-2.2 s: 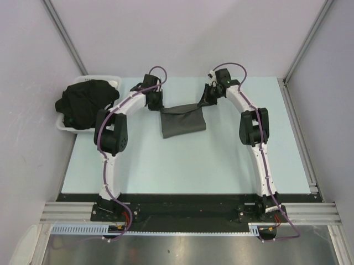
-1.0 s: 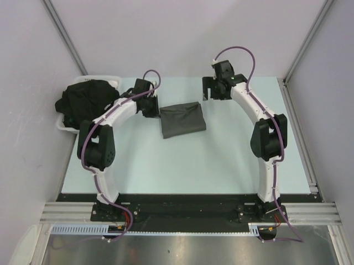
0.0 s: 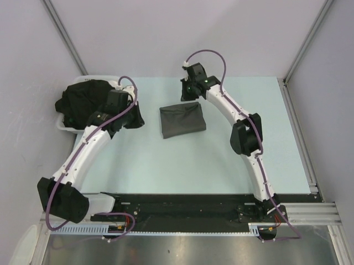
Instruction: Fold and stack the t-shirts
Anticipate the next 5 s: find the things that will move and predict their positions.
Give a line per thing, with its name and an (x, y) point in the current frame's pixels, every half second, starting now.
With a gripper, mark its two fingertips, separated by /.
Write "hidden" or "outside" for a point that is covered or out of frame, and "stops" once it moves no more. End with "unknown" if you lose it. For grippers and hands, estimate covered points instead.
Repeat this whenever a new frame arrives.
robot's left gripper: (143, 122)/(143, 122) (142, 125)/(142, 125) (144, 125)/(144, 125) (145, 125)/(145, 125) (144, 125)/(145, 125) (144, 124)/(145, 124) (142, 127)/(145, 126) (142, 130)/(146, 130) stops
robot's right gripper: (182, 100)/(182, 100) (185, 111)/(185, 111) (190, 109)/(190, 109) (191, 104)/(191, 104) (194, 102)/(194, 102) (195, 104)/(198, 103) (202, 113)/(205, 113) (204, 124)/(209, 125) (204, 127)/(209, 127) (203, 130)/(208, 130) (201, 129)/(206, 130)

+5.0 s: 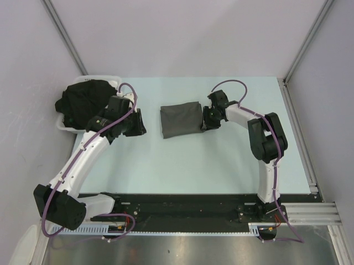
folded dark grey t-shirt: (182, 120) (183, 120) (196, 122) (225, 126) (244, 132) (258, 137) (266, 142) (270, 144) stops
robot's left gripper: (141, 131)/(145, 131) (141, 131)/(145, 131) (142, 130)/(147, 129) (144, 129)/(148, 128) (145, 127)/(149, 127) (145, 128)/(150, 128) (146, 128)/(151, 128) stops
robot's right gripper: (201, 129)/(206, 130) (203, 130)/(203, 130) (220, 129)/(220, 129) (251, 133)/(251, 133) (273, 138)/(273, 138) (283, 150)/(283, 150) (295, 155)/(295, 155) (298, 154)/(298, 154) (295, 154)/(298, 155) (291, 146)/(299, 148) (288, 142)/(297, 144)

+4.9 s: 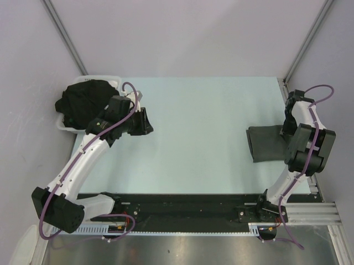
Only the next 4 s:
robot's right gripper: (288, 142)/(298, 144) (285, 146)/(294, 149) (287, 148)/(287, 148) (288, 148)/(291, 149) (288, 142)/(288, 142) (287, 149)/(287, 149) (291, 151)/(291, 151) (287, 143)/(287, 143) (240, 93)/(260, 96)

